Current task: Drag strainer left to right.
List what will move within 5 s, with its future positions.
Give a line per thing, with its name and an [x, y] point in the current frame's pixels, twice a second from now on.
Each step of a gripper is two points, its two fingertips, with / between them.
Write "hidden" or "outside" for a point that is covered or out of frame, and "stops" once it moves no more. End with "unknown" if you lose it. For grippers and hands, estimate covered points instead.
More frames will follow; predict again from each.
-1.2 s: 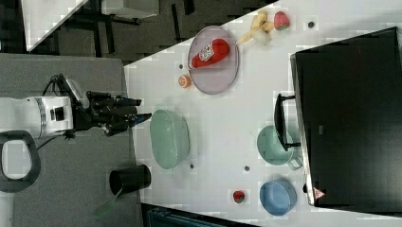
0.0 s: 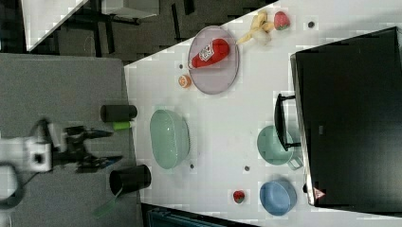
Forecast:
green oval strainer: [170, 139] [170, 139] [171, 139] [171, 140] [178, 138] [185, 137] [192, 135] [207, 134] [222, 132] [232, 132] [239, 133]
black robot gripper: [113, 134]/[122, 157] [134, 132]/[142, 157] [156, 131]/[161, 156] [177, 130]/[181, 155] [184, 126]/[187, 152] [191, 123]/[193, 149] [199, 119]/[200, 147] [216, 117]/[217, 146] [233, 114]/[234, 145] [245, 115]/[246, 147] [245, 117]/[247, 148]

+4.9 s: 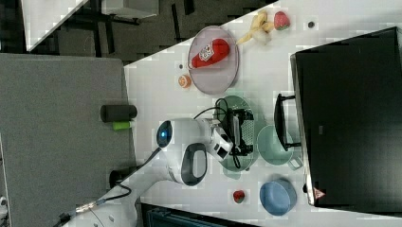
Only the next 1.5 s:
black robot gripper: [253, 116]/[252, 149] [221, 118]/[229, 145] [180, 124]/[192, 150] [135, 130]/[150, 157]

